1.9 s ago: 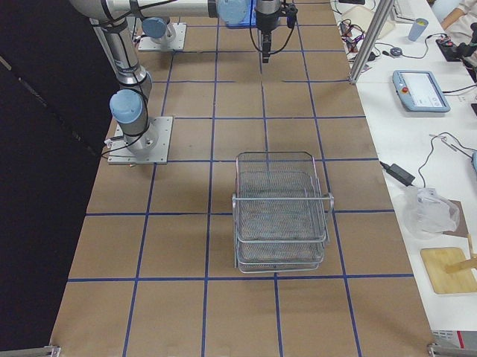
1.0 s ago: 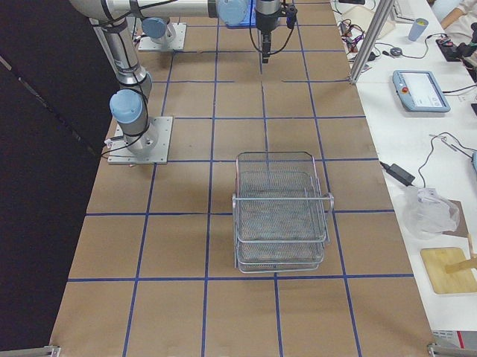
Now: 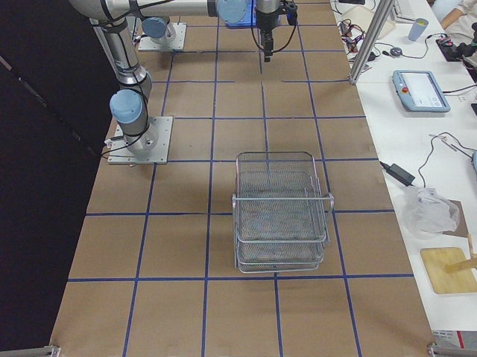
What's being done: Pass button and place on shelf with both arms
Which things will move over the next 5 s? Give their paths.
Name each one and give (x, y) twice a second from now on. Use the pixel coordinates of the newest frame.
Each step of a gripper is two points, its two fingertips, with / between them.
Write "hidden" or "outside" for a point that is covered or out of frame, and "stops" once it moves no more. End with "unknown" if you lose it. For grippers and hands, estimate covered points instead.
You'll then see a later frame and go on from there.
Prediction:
robot's left gripper: outside outside outside outside outside outside (253, 2)/(267, 1) (253, 7)/(266, 6) (253, 10)/(266, 9) (253, 11)/(266, 9) (256, 11)/(263, 11)
robot's right gripper: (264, 46)/(267, 61) (264, 46)/(267, 62) (264, 47)/(266, 62) (263, 47)/(266, 62) (262, 45)/(267, 60) (262, 45)/(268, 60) (262, 51)/(268, 66) (263, 51)/(271, 66) (265, 51)/(275, 66) stops

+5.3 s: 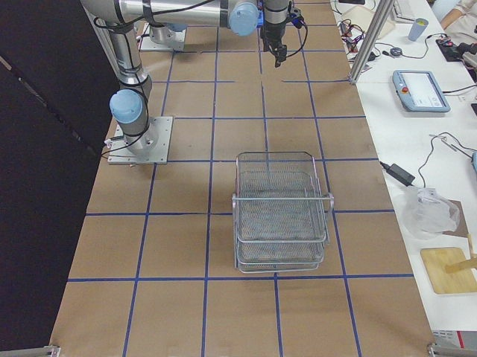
robot's left gripper: (256, 11)/(262, 10) (257, 4)/(264, 4) (267, 0)/(274, 0) (275, 10)/(282, 10) (273, 24)/(281, 24) (267, 30)/(276, 31) (262, 32)/(271, 32) (261, 30)/(270, 30) stops
robot's right gripper: (267, 51)/(277, 66) (267, 49)/(278, 63) (264, 42)/(278, 55) (257, 37)/(277, 45) (249, 39)/(271, 43) (245, 42)/(267, 41) (251, 36)/(272, 36) (252, 35)/(273, 36) (251, 32)/(273, 34) (250, 30)/(271, 31) (255, 30)/(267, 31)

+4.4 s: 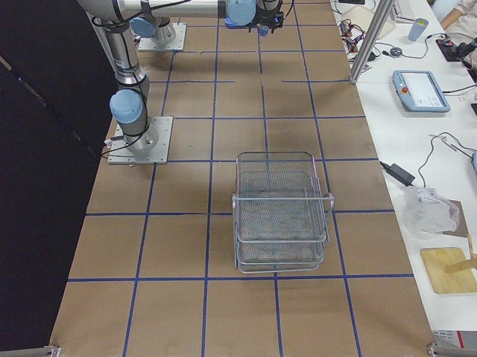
red-capped push button with blue base: (263, 29) (262, 28) (263, 31) (269, 41) (274, 52) (275, 97) (276, 148) (275, 159) (273, 169) stops
robot's left gripper: (260, 28)/(269, 28) (260, 27)/(269, 27) (260, 27)/(270, 27) (255, 23)/(276, 22) (262, 18)/(282, 16) (259, 0)/(277, 2) outside outside outside stops
robot's right gripper: (250, 30)/(271, 31) (254, 31)/(267, 31) (255, 30)/(266, 31) (256, 32)/(267, 32) (268, 53)/(278, 54) (269, 94)/(280, 95) (271, 149)/(283, 149) (266, 171)/(279, 171) (258, 152)/(283, 154) (257, 85)/(281, 90) (251, 44)/(270, 54)

